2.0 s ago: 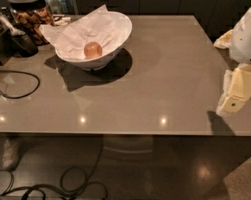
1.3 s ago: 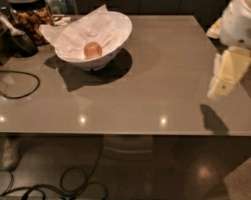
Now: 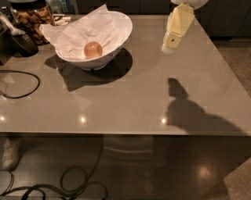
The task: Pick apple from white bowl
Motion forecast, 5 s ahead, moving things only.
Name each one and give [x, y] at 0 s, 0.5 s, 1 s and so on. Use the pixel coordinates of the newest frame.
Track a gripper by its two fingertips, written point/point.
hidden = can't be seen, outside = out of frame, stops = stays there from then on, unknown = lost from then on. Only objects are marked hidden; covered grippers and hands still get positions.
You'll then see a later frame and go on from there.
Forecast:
robot gripper: [166, 52]/[166, 0] [151, 41]/[153, 0] [138, 35]/[141, 0] [126, 30]/[131, 0] [115, 29]/[121, 0] [105, 30]/[111, 0] [99, 31]/[105, 0] [97, 33]/[105, 1] [97, 37]/[104, 5] [98, 41]/[104, 11] [97, 44]/[102, 14]

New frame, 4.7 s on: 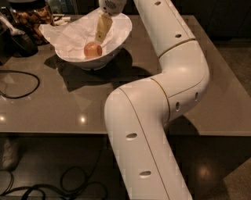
robot gripper: [98, 43]/[104, 12] [96, 45]/[102, 15] [95, 46]/[100, 18] [93, 48]/[97, 22] [93, 51]/[95, 26] [92, 53]/[94, 29] [92, 55]/[93, 32] [91, 57]/[93, 36] [92, 59]/[93, 39] [93, 60]/[94, 43] [93, 60]/[94, 45]

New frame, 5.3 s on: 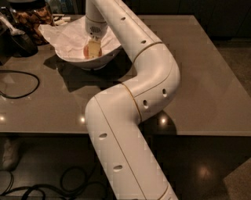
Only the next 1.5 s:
red apple: [92, 52] [90, 47] [85, 34] [82, 25]
robot gripper: [93, 60]/[94, 46] [90, 55]/[90, 42] [86, 44]/[87, 29] [84, 36]/[85, 20]

